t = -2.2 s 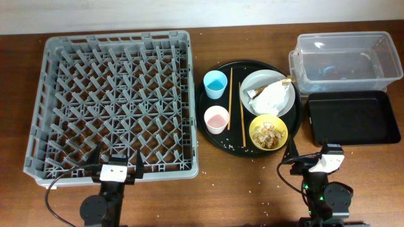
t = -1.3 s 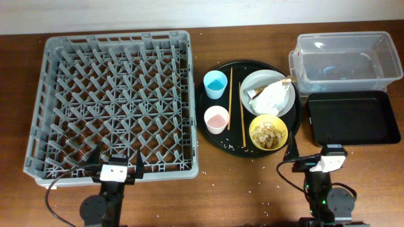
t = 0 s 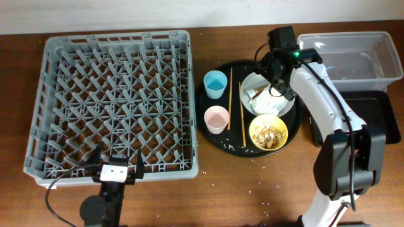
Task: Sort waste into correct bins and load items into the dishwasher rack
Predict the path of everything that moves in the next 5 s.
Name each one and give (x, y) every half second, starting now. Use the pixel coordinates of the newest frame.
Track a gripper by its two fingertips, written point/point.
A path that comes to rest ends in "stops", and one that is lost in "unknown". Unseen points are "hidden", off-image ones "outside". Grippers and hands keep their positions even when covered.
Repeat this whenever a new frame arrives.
crumpled white napkin: (270, 98) (298, 80) (336, 54) hidden (324, 70) stops
gold wrapper: (270, 86) hidden hidden hidden (320, 59) stops
yellow bowl: (268, 132) (268, 132) (268, 132) (268, 132) (268, 132) (308, 123) (346, 107) (311, 114) (262, 134) stops
food scraps: (268, 136) (268, 136) (268, 136) (268, 136) (268, 136) (311, 133) (347, 130) (342, 128) stops
robot's left gripper: (102, 144)/(137, 147) (102, 144)/(137, 147) (102, 144)/(137, 147) (102, 144)/(137, 147) (102, 144)/(137, 147) (102, 144)/(137, 147) (102, 144)/(137, 147) (102, 144)/(137, 147) (102, 144)/(137, 147) (87, 130)/(126, 130) (121, 98)/(148, 99)
robot's right gripper: (264, 70)/(286, 89) (266, 92)/(271, 95) (338, 39)/(340, 41) (266, 87)/(289, 91) (246, 133)/(252, 134) (271, 90)/(271, 90) (346, 105)/(346, 105) (347, 88)/(347, 88) (244, 133)/(247, 133) (223, 100)/(232, 102) (225, 105)/(233, 106)

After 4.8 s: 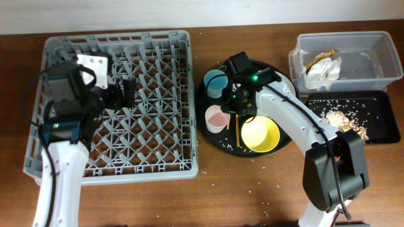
pink cup: (217, 119) (217, 120) (185, 73) (168, 78) (171, 66) (170, 74) (155, 57) (155, 64) (170, 113) (176, 141) (175, 142)
blue cup: (216, 83) (216, 83) (216, 83) (216, 83) (216, 83) (216, 83) (216, 83) (216, 83) (216, 83) (216, 83) (221, 73)
robot's left gripper: (97, 78)/(131, 80) (134, 85)/(149, 84) (175, 77)/(174, 88) (175, 73)/(176, 85) (184, 79)/(182, 91) (175, 77)/(174, 86) (162, 67)/(161, 74) (135, 56)/(144, 47) (160, 127)/(181, 127) (161, 137)/(187, 139) (154, 87)/(177, 82)
robot's right gripper: (228, 109)/(231, 109) (227, 121)/(228, 121) (195, 72)/(195, 72) (175, 76)/(175, 76) (180, 59)/(180, 59) (180, 70)/(180, 70) (196, 63)/(199, 61) (261, 64)/(290, 68) (264, 69)/(293, 72) (231, 77)/(256, 79) (224, 86)/(224, 86)

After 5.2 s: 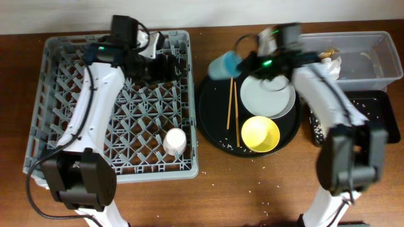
yellow bowl: (260, 134) (260, 134) (260, 134) (260, 134) (260, 134) (260, 134) (211, 102) (126, 42) (148, 45) (154, 45) (154, 44)
blue cup: (225, 66) (202, 59) (187, 63) (182, 84) (177, 105) stops
robot's left gripper: (161, 82)/(183, 77) (198, 59)/(196, 61) (161, 66)/(170, 59) (158, 99)/(178, 101) (174, 79)/(200, 82) (235, 111)/(255, 124) (228, 91)/(228, 91) (114, 40)/(114, 40) (140, 44)/(140, 44) (146, 41)/(146, 41) (142, 44)/(142, 44)
robot's right gripper: (232, 74)/(233, 74) (204, 57)/(204, 57) (240, 62)/(261, 71) (252, 69)/(278, 77) (265, 64)/(292, 70) (293, 59)/(324, 69) stops

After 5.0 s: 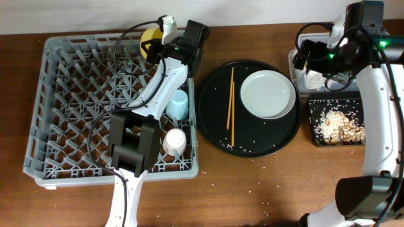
yellow bowl: (154, 44) (163, 54) (172, 64) (176, 68) stops
wooden chopstick: (230, 98) (230, 98) (230, 98) (230, 98) (230, 98) (228, 93) (192, 76) (142, 59) (142, 63) (142, 64) (148, 69)
robot's left gripper: (142, 44)/(142, 44) (148, 48)/(149, 49) (175, 51)/(186, 56) (214, 81)/(231, 87) (219, 97)/(232, 100) (224, 103)/(224, 103) (218, 70)/(218, 70) (141, 64)/(141, 64) (142, 64)/(160, 63) (139, 51)/(151, 51) (144, 58)/(145, 58)

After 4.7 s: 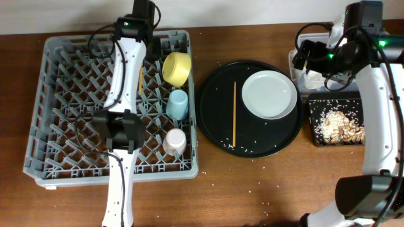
wooden chopstick: (142, 64) (152, 72) (159, 84) (158, 112) (153, 121) (157, 120) stops
light grey plate: (270, 95) (270, 95) (270, 95) (270, 95) (270, 95) (270, 95) (270, 95) (272, 108) (185, 44) (147, 47) (143, 55)
robot's left gripper: (140, 55)/(151, 55) (144, 59)/(144, 59) (163, 73)/(163, 73) (155, 96)/(156, 96) (149, 105)/(150, 105) (179, 72)/(196, 73) (238, 95)/(252, 100) (249, 99)/(249, 99) (179, 31)/(179, 31) (110, 36)/(110, 36) (133, 29)/(152, 35)

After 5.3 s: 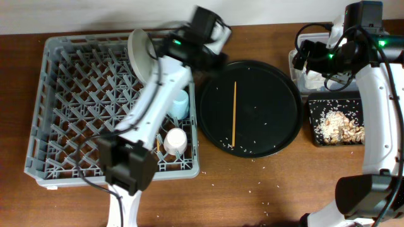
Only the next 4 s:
wooden chopstick: (234, 114) (233, 109) (211, 91) (151, 108) (157, 122) stops
robot's left gripper: (203, 56)/(218, 62) (234, 112)/(239, 114) (215, 58)/(215, 58) (151, 101)/(151, 101) (146, 106)/(166, 105) (127, 70)/(166, 67) stops
robot's right gripper: (294, 61)/(324, 71) (294, 61)/(324, 71) (294, 61)/(324, 71) (294, 61)/(324, 71) (294, 61)/(324, 71) (296, 63)/(328, 72) (304, 66)/(341, 73) (293, 130)/(323, 135) (281, 136)/(312, 136)

